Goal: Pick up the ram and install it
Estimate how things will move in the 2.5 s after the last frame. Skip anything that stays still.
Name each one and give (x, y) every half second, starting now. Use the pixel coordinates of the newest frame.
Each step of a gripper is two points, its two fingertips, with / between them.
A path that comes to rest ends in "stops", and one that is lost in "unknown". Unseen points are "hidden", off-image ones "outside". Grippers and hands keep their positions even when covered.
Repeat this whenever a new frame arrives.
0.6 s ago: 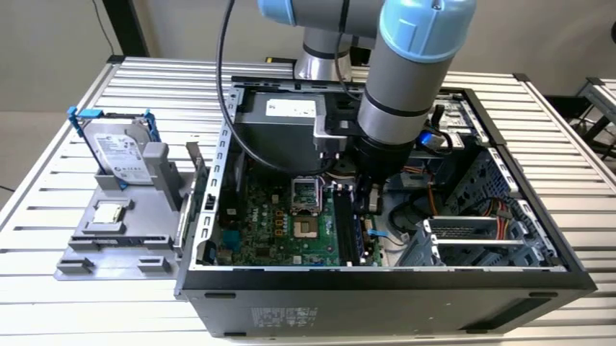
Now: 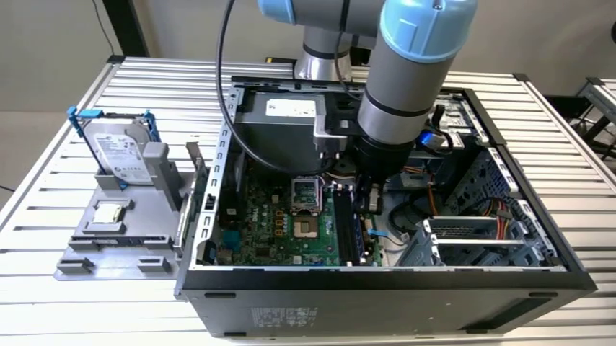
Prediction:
gripper: (357, 211)/(357, 211) (359, 204)/(359, 204) (362, 197)/(362, 197) (364, 191)/(364, 191) stops

